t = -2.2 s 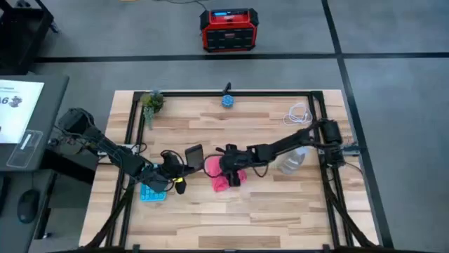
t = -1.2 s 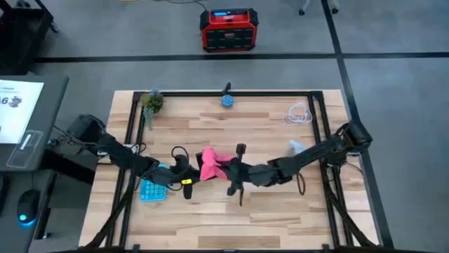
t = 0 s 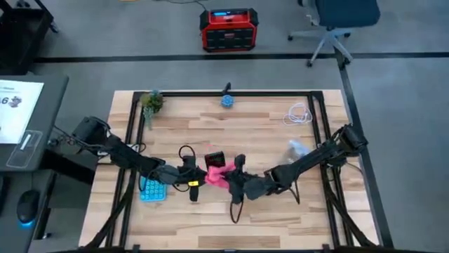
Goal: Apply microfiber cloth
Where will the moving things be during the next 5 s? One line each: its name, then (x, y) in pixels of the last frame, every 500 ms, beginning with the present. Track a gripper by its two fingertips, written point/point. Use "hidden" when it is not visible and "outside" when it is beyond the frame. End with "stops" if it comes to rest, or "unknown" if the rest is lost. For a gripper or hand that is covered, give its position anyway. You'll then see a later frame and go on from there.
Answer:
black smartphone: (216, 164) (215, 162) (215, 160) (214, 157) (213, 157) (211, 158) stops
pink microfiber cloth: (220, 176) (220, 176) (221, 176) (221, 176) (219, 178) (220, 179) (226, 179) (230, 178) (230, 174) (230, 170) (228, 169)
left gripper: (213, 174)/(214, 176) (213, 171)/(214, 174) (213, 168)/(214, 172) (213, 166)/(213, 169) stops
right gripper: (221, 174)/(220, 176) (221, 173)/(221, 176) (222, 173)/(221, 175) (222, 172)/(221, 175) (221, 174)/(220, 177) (222, 177)/(221, 179) (228, 179)/(226, 182) (232, 180)/(231, 182) (231, 174)/(229, 177) (230, 169)/(228, 171) (228, 167)/(226, 169)

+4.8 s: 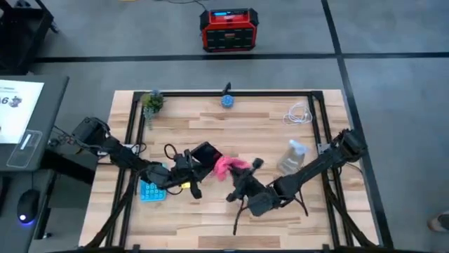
black smartphone: (208, 157) (209, 158) (214, 164) (221, 170) (224, 171) (223, 170) (220, 167) (218, 164) (216, 161) stops
pink microfiber cloth: (230, 168) (226, 170) (219, 174) (218, 180) (222, 177) (227, 170) (232, 169) (233, 174) (235, 179) (234, 175) (233, 172)
left gripper: (209, 165)/(210, 169) (210, 166)/(211, 170) (214, 172)/(215, 175) (219, 176)/(220, 179) (222, 177)/(222, 180) (221, 176)/(222, 179) (219, 173)/(220, 176) stops
right gripper: (229, 166)/(227, 168) (227, 168)/(225, 170) (220, 170)/(218, 173) (219, 176)/(217, 179) (223, 173)/(222, 175) (229, 166)/(227, 168) (233, 165)/(231, 168) (235, 171)/(233, 174) (236, 177)/(234, 180) (236, 173)/(234, 175) (236, 168)/(234, 170)

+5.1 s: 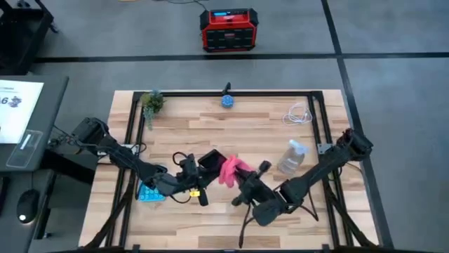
black smartphone: (214, 164) (215, 164) (215, 167) (216, 166) (216, 170) (219, 173) (220, 174) (219, 171) (220, 171) stops
pink microfiber cloth: (233, 171) (223, 181) (241, 167) (243, 188) (221, 174) (215, 181) (213, 179) (215, 178) (221, 177) (231, 174) (237, 187)
left gripper: (217, 171)/(217, 174) (217, 171)/(217, 175) (217, 174)/(217, 176) (217, 172)/(218, 175) (217, 176)/(217, 179) (217, 179)/(218, 181) (218, 179)/(219, 182) (218, 177)/(219, 180) (219, 178)/(219, 180) stops
right gripper: (236, 167)/(234, 169) (226, 176)/(224, 179) (243, 164)/(240, 167) (246, 186)/(244, 189) (225, 171)/(224, 174) (217, 178)/(217, 181) (215, 174)/(215, 177) (217, 173)/(216, 176) (224, 172)/(222, 175) (234, 170)/(232, 173) (239, 183)/(237, 186)

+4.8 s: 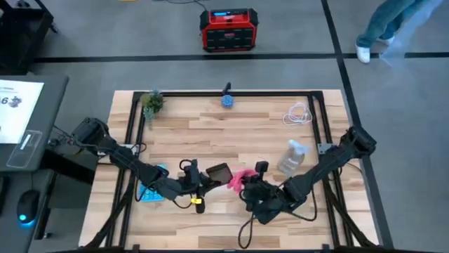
pink microfiber cloth: (241, 181) (231, 197) (229, 194) (227, 191) (229, 184) (225, 183) (218, 184) (215, 182) (213, 180) (213, 178) (219, 180)
right gripper: (243, 177)/(241, 180) (234, 193)/(232, 195) (231, 190)/(230, 192) (229, 187)/(227, 189) (233, 180)/(231, 183) (228, 179)/(227, 182) (220, 179)/(219, 182) (217, 176)/(216, 179) (216, 173)/(214, 176) (217, 172)/(216, 175) (223, 174)/(222, 177)

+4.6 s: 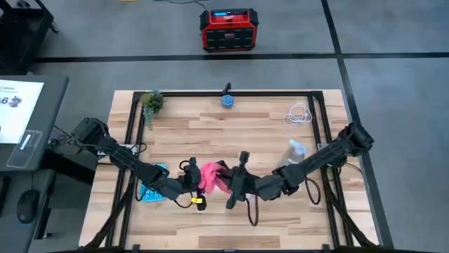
black smartphone: (218, 173) (218, 174) (219, 175) (219, 175) (218, 175) (217, 177) (216, 180) (215, 190) (214, 200) (214, 203) (214, 204)
pink microfiber cloth: (213, 178) (220, 180) (227, 182) (224, 188) (234, 191) (238, 195) (239, 200) (241, 200) stops
left gripper: (217, 179)/(218, 182) (218, 180)/(218, 183) (218, 180)/(219, 183) (217, 181)/(218, 184) (218, 181)/(219, 184) (218, 183)/(218, 186) (216, 187)/(216, 190) (214, 197)/(213, 200) (212, 206)/(210, 209) stops
right gripper: (217, 171)/(216, 174) (225, 175)/(223, 178) (232, 179)/(230, 181) (227, 183)/(226, 186) (233, 187)/(231, 190) (237, 190)/(235, 193) (237, 192)/(236, 196) (229, 193)/(228, 197) (221, 194)/(220, 199) (217, 194)/(216, 198) (218, 198)/(217, 202)

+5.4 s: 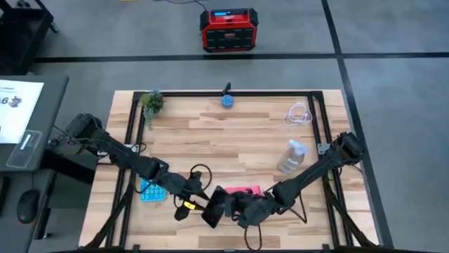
black smartphone: (215, 207) (227, 191) (233, 179) (233, 179) (230, 177) (224, 173) (221, 178) (219, 182) (219, 185) (219, 186) (225, 187)
left gripper: (212, 202)/(207, 210) (215, 181)/(213, 193) (231, 174)/(232, 185) (234, 176)/(235, 184) (232, 176)/(234, 180) (224, 171)/(226, 175) (219, 178)/(219, 181) (215, 182)/(215, 185) (214, 185)/(214, 187) (214, 185)/(214, 189) (222, 184)/(222, 190)
right gripper: (220, 202)/(219, 205) (232, 187)/(230, 190) (236, 178)/(236, 181) (236, 178)/(237, 181) (234, 176)/(235, 181) (232, 170)/(234, 184) (234, 180)/(235, 193) (232, 185)/(233, 196) (227, 185)/(227, 192) (222, 184)/(222, 188) (223, 185)/(223, 188)

